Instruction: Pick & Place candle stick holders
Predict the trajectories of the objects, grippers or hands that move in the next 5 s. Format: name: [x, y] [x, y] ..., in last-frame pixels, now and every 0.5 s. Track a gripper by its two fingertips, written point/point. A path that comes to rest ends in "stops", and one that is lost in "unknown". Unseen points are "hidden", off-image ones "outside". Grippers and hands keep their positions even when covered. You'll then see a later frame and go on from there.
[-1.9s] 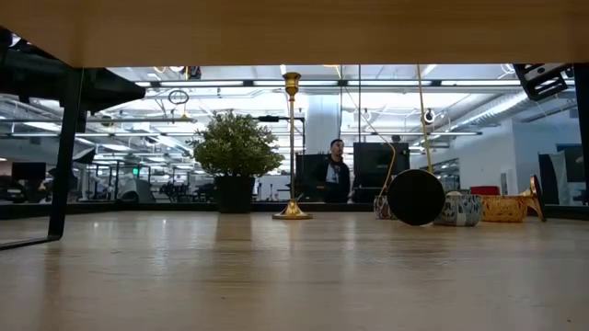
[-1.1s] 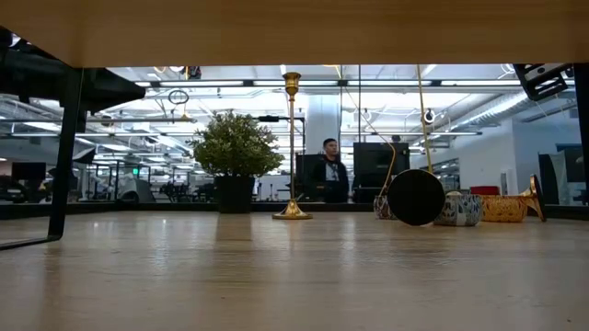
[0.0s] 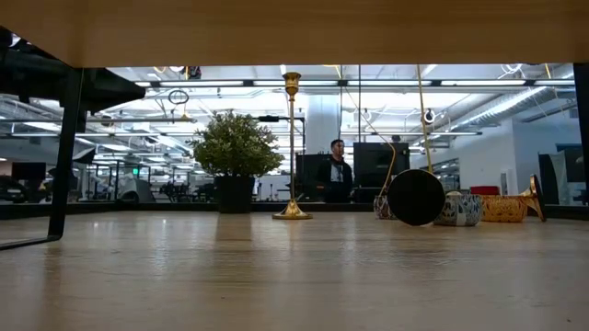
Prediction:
left gripper: [144, 96]/[145, 90] [143, 92]/[145, 86] [90, 105]/[95, 101] outside outside outside outside outside [136, 138]/[150, 129] [144, 133]/[158, 120] [144, 132]/[157, 117]
right gripper: outside outside outside outside outside outside outside outside [333, 101]/[351, 118] [305, 111]/[322, 126] [284, 126]/[302, 138]

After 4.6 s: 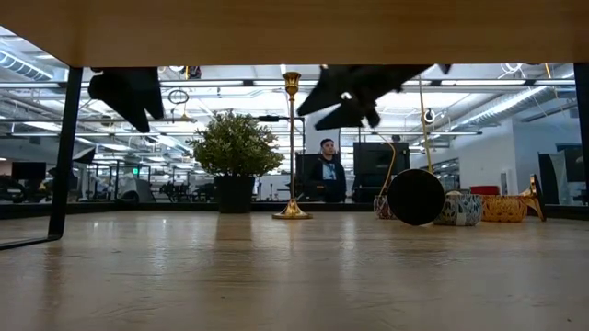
tall gold candlestick holder: [292, 147] [292, 147] [292, 147] [292, 147] [294, 136] [309, 72] hidden hidden hidden hidden hidden
left gripper: [145, 132]/[159, 119] [144, 132]/[157, 117] [144, 131]/[156, 117] [144, 131]/[156, 117] [145, 131]/[157, 117] [147, 131]/[159, 118] [163, 122]/[178, 103] [182, 110]/[200, 84] outside outside outside
right gripper: [298, 113]/[316, 128] [281, 128]/[300, 139] [280, 132]/[295, 140] [282, 132]/[292, 137] [287, 119]/[292, 122] outside outside outside outside outside outside

